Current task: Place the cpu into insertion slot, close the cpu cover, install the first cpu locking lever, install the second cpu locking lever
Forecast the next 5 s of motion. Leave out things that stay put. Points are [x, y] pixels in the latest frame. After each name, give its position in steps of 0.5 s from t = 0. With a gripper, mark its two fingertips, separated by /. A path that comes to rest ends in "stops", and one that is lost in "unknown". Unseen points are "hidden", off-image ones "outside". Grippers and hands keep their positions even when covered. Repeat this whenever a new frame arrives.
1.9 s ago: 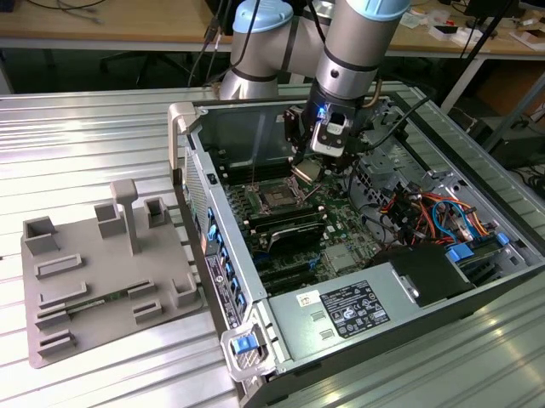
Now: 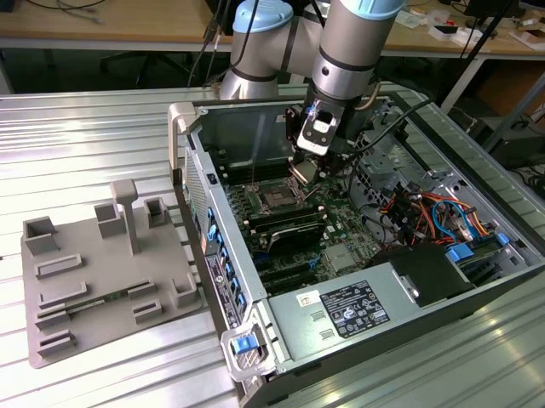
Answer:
square silver CPU chip: [304, 172] [303, 172] [303, 173] [303, 173] [302, 174] [301, 175] [299, 176] [295, 178] [292, 180] [290, 181] [288, 183]
gripper: [316, 180]/[299, 164] [315, 180]/[299, 164] [315, 181]/[299, 164] [314, 182]/[299, 165] [313, 183]/[299, 165] [312, 184]/[300, 166] [310, 185]/[299, 167] [306, 186]/[294, 168] [302, 188]/[291, 170] stops

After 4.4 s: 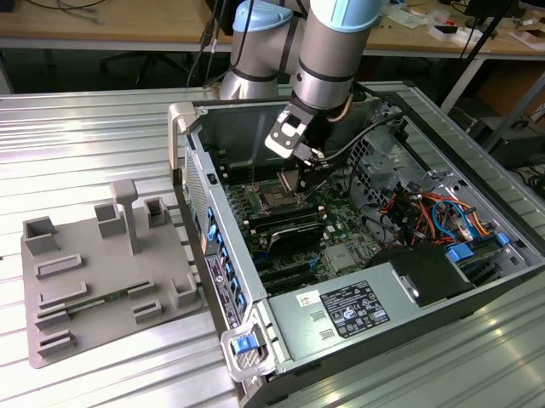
square silver CPU chip: [290, 181] [288, 183] [287, 184] [285, 186] [283, 188] [280, 190] [277, 191] stops
gripper: [300, 189]/[290, 171] [299, 190]/[289, 172] [299, 192]/[288, 173] [296, 193]/[286, 175] [292, 197]/[282, 179] [289, 199]/[279, 180] [287, 200]/[277, 182] [284, 201]/[275, 183] stops

